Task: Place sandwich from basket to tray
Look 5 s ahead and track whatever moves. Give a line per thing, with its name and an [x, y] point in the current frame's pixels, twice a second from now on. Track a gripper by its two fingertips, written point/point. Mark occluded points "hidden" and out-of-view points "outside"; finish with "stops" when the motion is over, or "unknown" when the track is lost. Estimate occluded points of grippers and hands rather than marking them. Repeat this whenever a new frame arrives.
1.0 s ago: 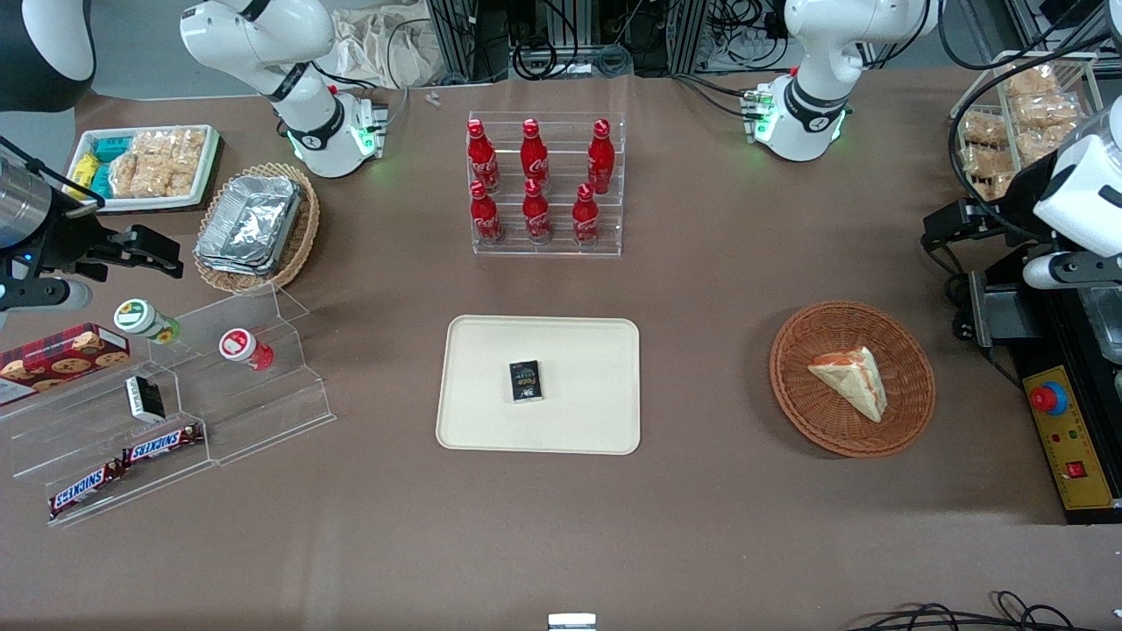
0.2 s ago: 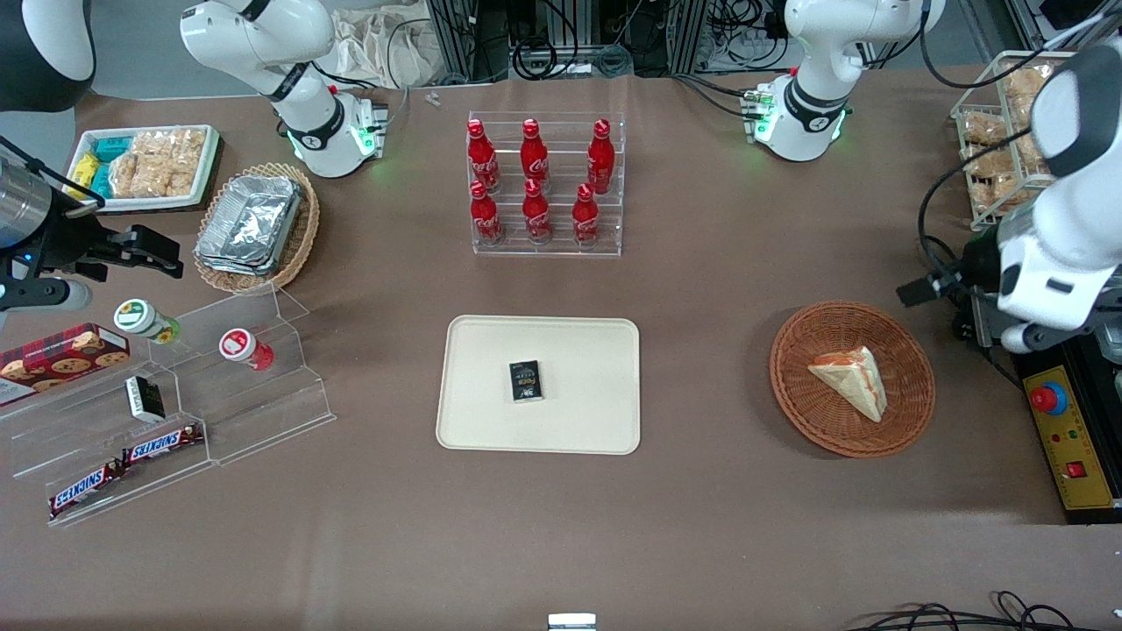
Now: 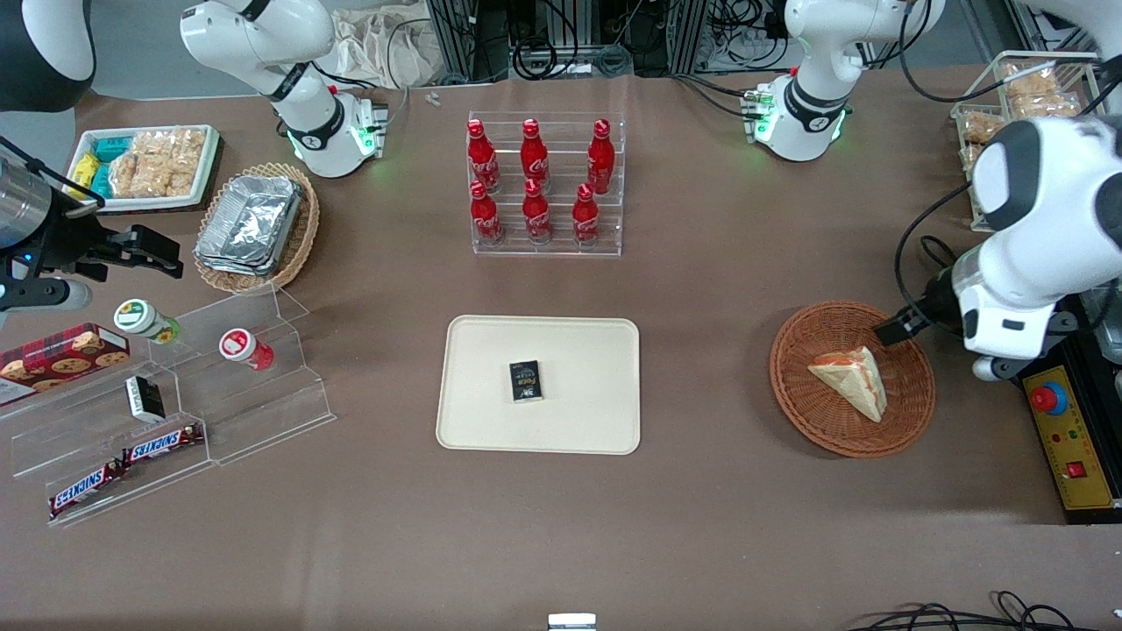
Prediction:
triangular sandwich: [852, 380] [852, 380] [835, 373] [796, 355] [728, 345] [644, 350] [626, 368] [622, 380] stops
gripper: [884, 342]/[928, 310] [849, 377]/[878, 342] [849, 386]/[866, 362] [862, 373]/[871, 363] [692, 325]/[703, 322] [642, 332]/[653, 334] [625, 363]/[634, 365] [605, 379]/[639, 378] [624, 384]/[677, 371] [744, 322]/[808, 311] [910, 239]/[980, 232]

